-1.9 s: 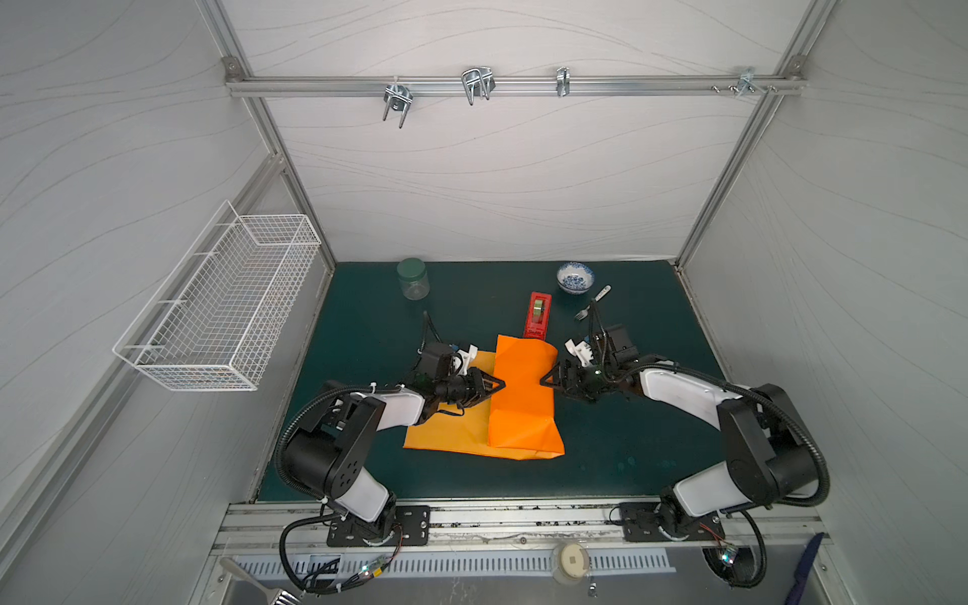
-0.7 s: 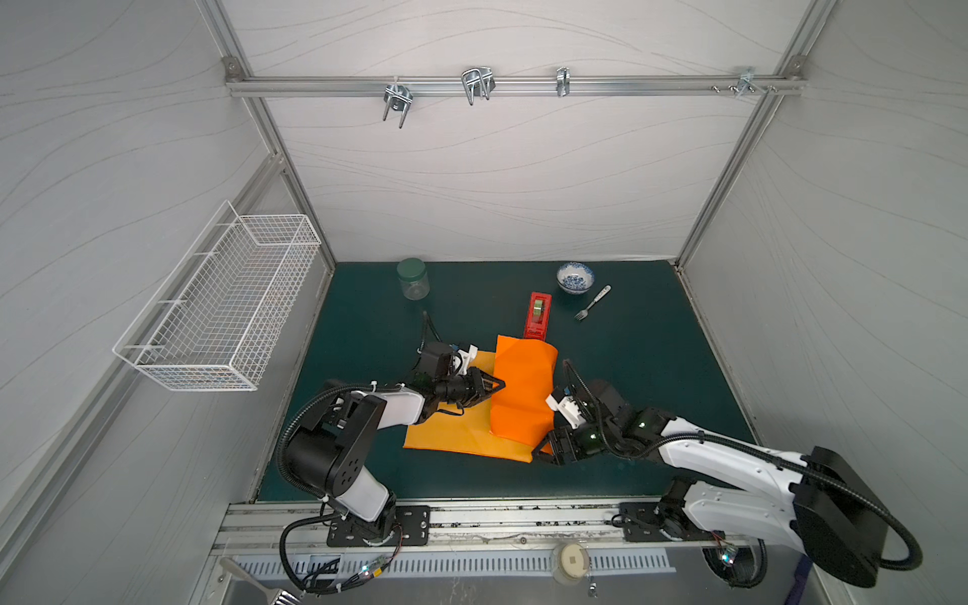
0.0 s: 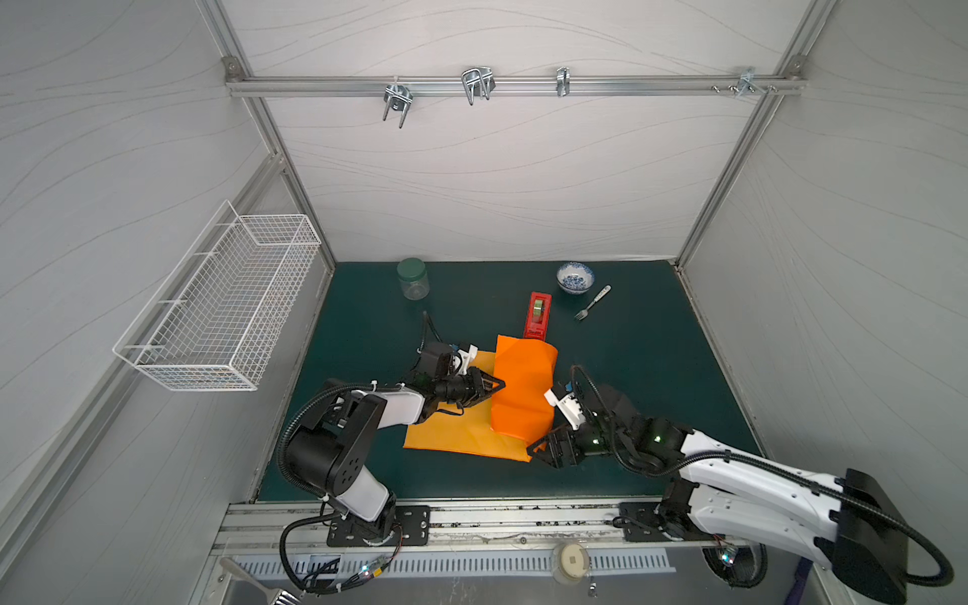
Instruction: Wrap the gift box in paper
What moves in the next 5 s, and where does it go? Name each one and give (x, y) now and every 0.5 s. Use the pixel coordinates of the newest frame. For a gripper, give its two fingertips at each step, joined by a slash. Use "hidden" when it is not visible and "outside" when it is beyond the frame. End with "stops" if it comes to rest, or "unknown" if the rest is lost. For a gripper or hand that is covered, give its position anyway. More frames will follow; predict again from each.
right gripper: (526, 448)/(529, 454) (528, 452)/(531, 457) (534, 448)/(537, 455) (552, 439)/(553, 445) (564, 442)/(566, 448) (547, 447)/(549, 451) (546, 429)/(548, 433) (542, 436)/(544, 440) (540, 443)/(542, 448) (537, 451)/(540, 456) (537, 443)/(539, 449)

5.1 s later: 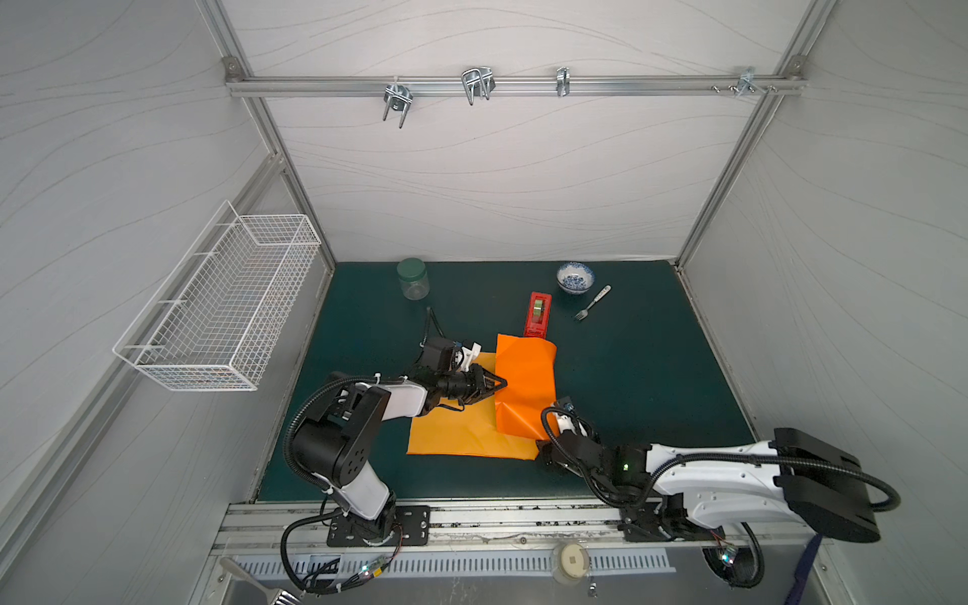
right gripper: (537, 442)/(538, 448) (557, 445)/(558, 451) (553, 432)/(555, 437) (550, 419)/(551, 423) (548, 397)/(550, 401) (542, 371)/(544, 376) (530, 346)/(532, 351) (528, 349)/(529, 353) (534, 381)/(535, 384) stops

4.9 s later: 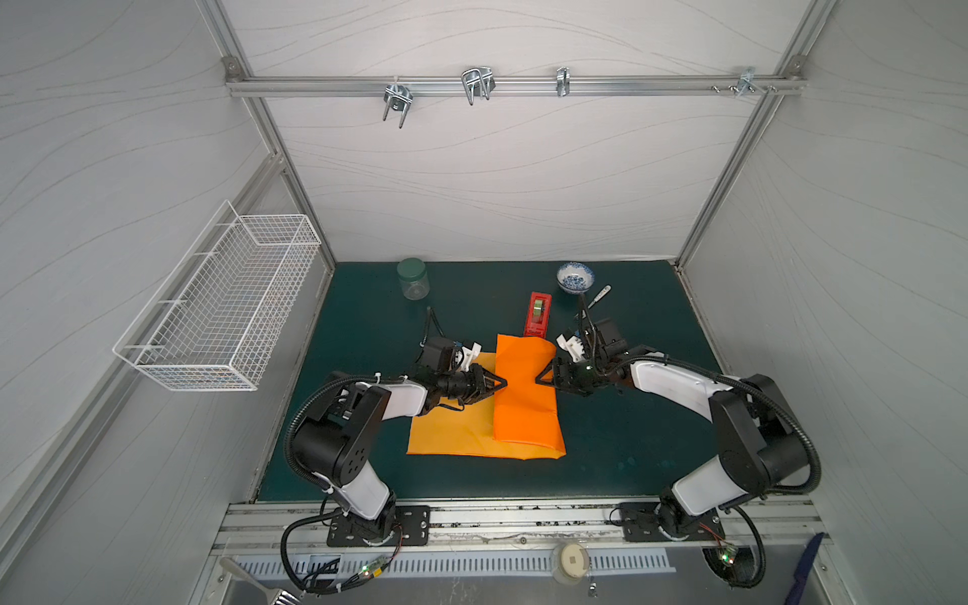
left gripper: (508, 381)/(507, 384) (508, 381)/(507, 384) (508, 381)/(507, 384) (471, 366)/(480, 374) (444, 361)/(460, 374) (436, 378)/(452, 392) (429, 395)/(444, 411) (427, 408)/(440, 424) (428, 420)/(437, 436) (432, 423)/(438, 438) (428, 402)/(439, 418)

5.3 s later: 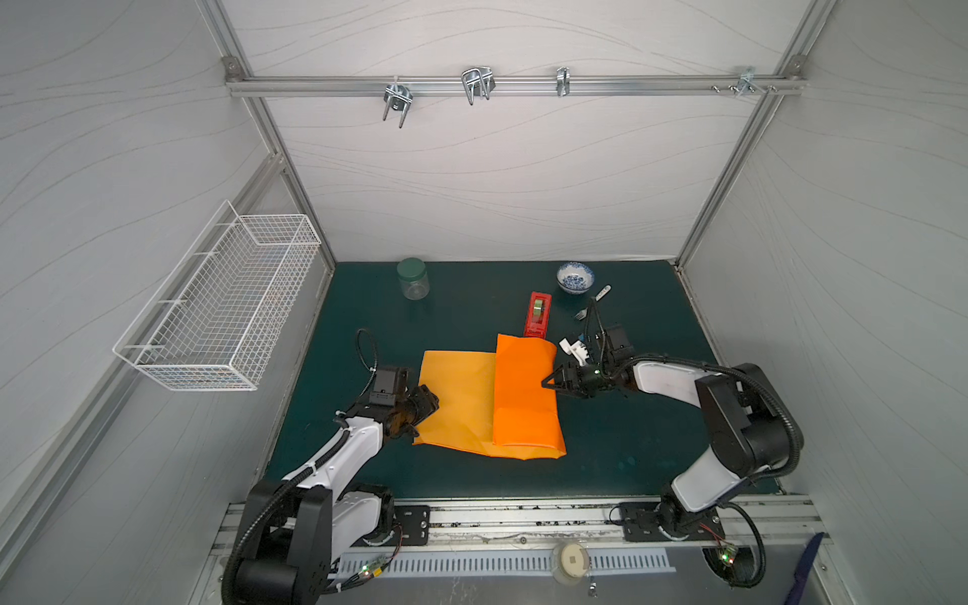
orange wrapping paper: (490, 399) (490, 399) (489, 399) (489, 399) (489, 399) (489, 399) (492, 399) (496, 398) (501, 398) (508, 399) (512, 400)
left gripper: (425, 387)/(439, 404) (423, 373)/(440, 384) (422, 372)/(437, 379) (428, 373)/(435, 378) (430, 379)/(435, 383) (431, 385)/(434, 388) (440, 379)/(443, 382) (452, 370)/(455, 374) (465, 361)/(469, 366) (483, 361)/(486, 367) (498, 364)/(497, 370)

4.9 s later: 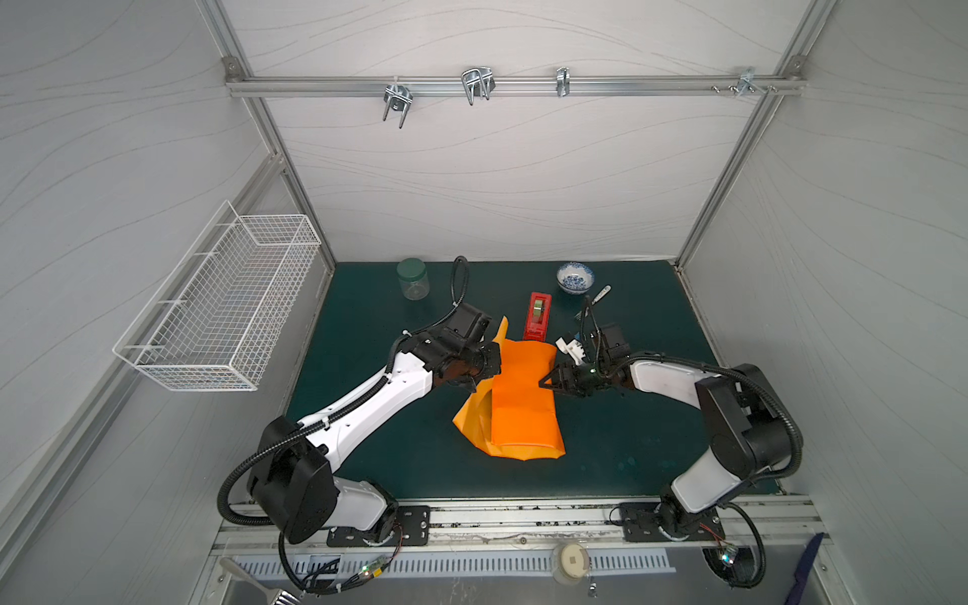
orange wrapping paper: (513, 399) (510, 404) (499, 404) (493, 402) (490, 401) (489, 401) (489, 400) (493, 397) (501, 397) (508, 399) (499, 401)
left gripper: (498, 363)/(498, 369) (498, 368)/(496, 374) (463, 378)/(461, 384) (445, 386)/(444, 391) (433, 390)/(433, 395) (430, 389)/(431, 396) (428, 387)/(430, 395) (442, 378)/(443, 384) (460, 371)/(459, 377) (475, 369)/(473, 375) (460, 369)/(458, 375)

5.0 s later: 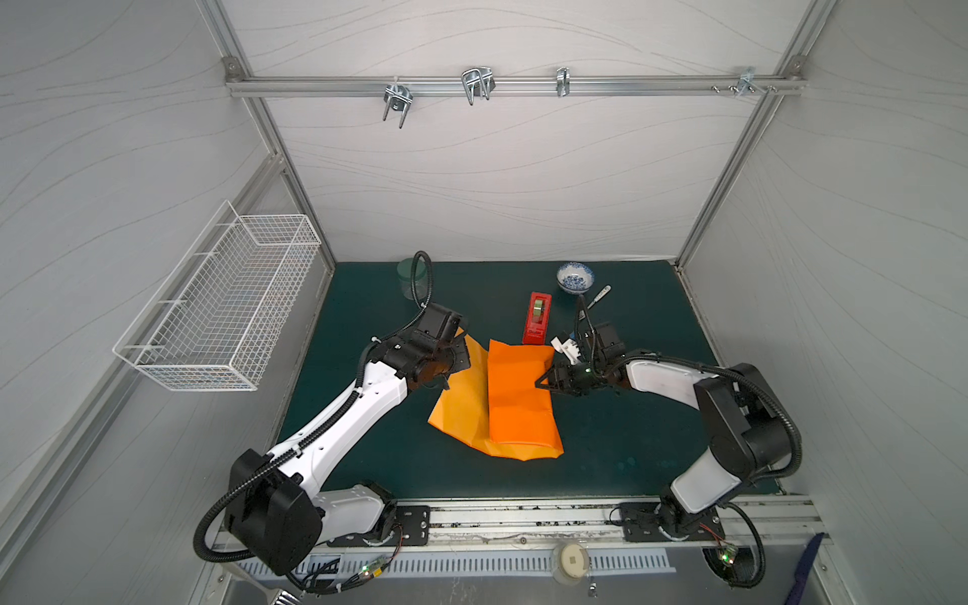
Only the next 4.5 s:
orange wrapping paper: (499, 401) (511, 402) stops
left gripper: (460, 369)/(458, 375) (482, 366)/(481, 372) (498, 369)/(496, 375) (513, 374)/(512, 380) (518, 377)/(517, 383) (510, 376)/(509, 382) (519, 376)/(518, 382) (529, 377)/(527, 383) (531, 377)/(529, 383) (523, 373)/(521, 379)

